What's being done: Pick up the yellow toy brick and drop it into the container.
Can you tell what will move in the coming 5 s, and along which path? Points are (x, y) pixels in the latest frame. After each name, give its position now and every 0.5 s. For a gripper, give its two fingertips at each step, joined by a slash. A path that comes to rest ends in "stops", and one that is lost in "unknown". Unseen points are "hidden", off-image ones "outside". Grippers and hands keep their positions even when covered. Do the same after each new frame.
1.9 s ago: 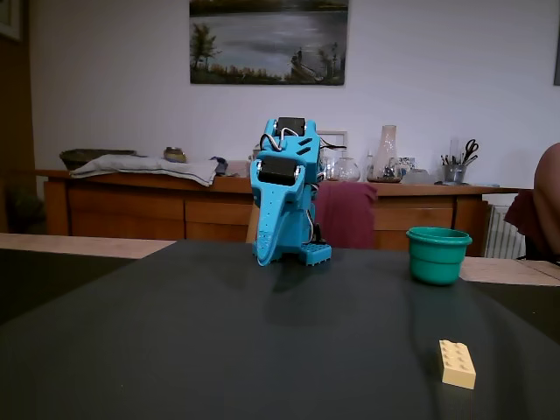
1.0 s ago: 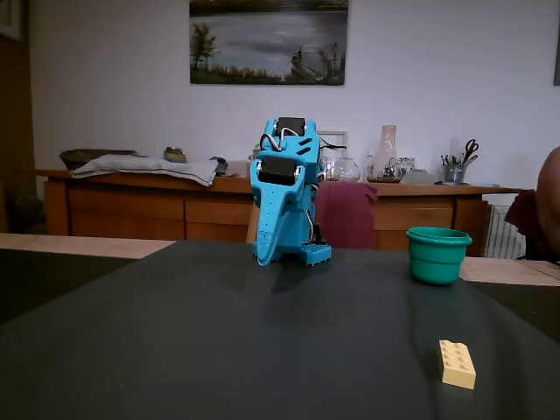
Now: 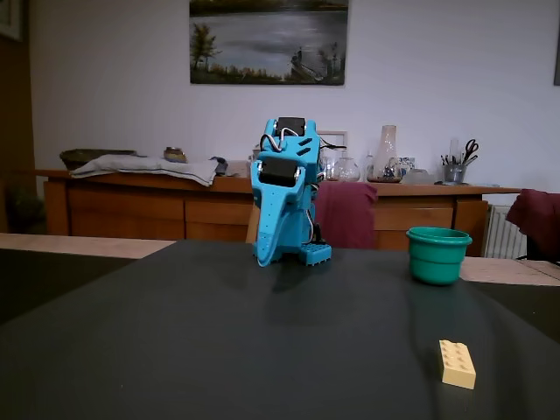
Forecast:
yellow toy brick: (457, 364) (457, 364) (457, 364) (457, 364) (457, 364) (457, 364) (457, 364) (457, 364) (449, 361) (437, 357) (460, 283)
gripper: (263, 261)/(263, 261) (311, 216)/(311, 216) (356, 199)/(356, 199) (447, 256)/(447, 256) (453, 307)/(453, 307) (445, 333)/(484, 334) (424, 339)/(465, 340) (412, 356)/(470, 361) (425, 371)/(487, 377) (427, 369)/(443, 370) (451, 291)/(466, 292)

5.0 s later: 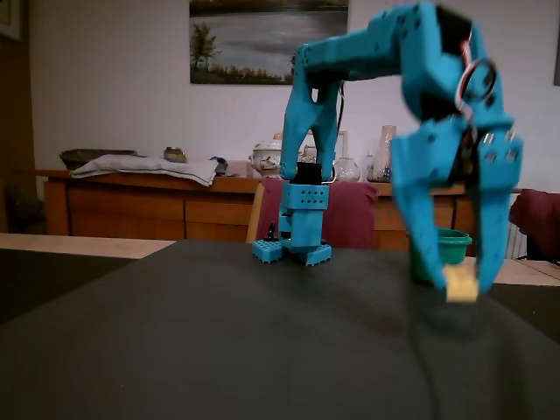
yellow toy brick: (460, 283) (472, 196) (455, 177) (449, 182) hidden hidden hidden hidden hidden hidden hidden
gripper: (451, 291)/(466, 292) (469, 192)/(479, 191) (444, 183)/(452, 182) (442, 181)/(450, 180) (438, 210)/(445, 209) (435, 217)/(451, 216) (444, 185)/(444, 185) (332, 3)/(332, 2) (301, 98)/(301, 98) (281, 175)/(281, 175) (290, 215)/(290, 215)

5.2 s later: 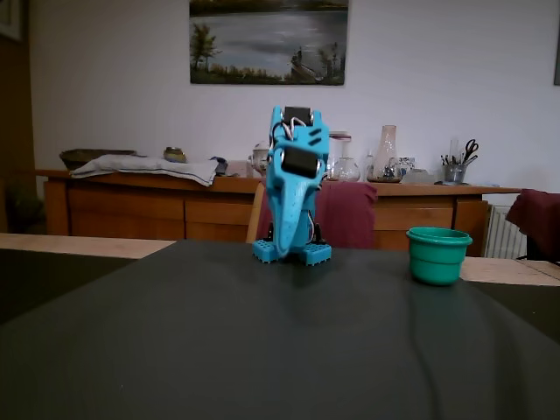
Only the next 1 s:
gripper: (285, 251)/(285, 251) (285, 263)/(285, 263) (280, 262)/(280, 262)

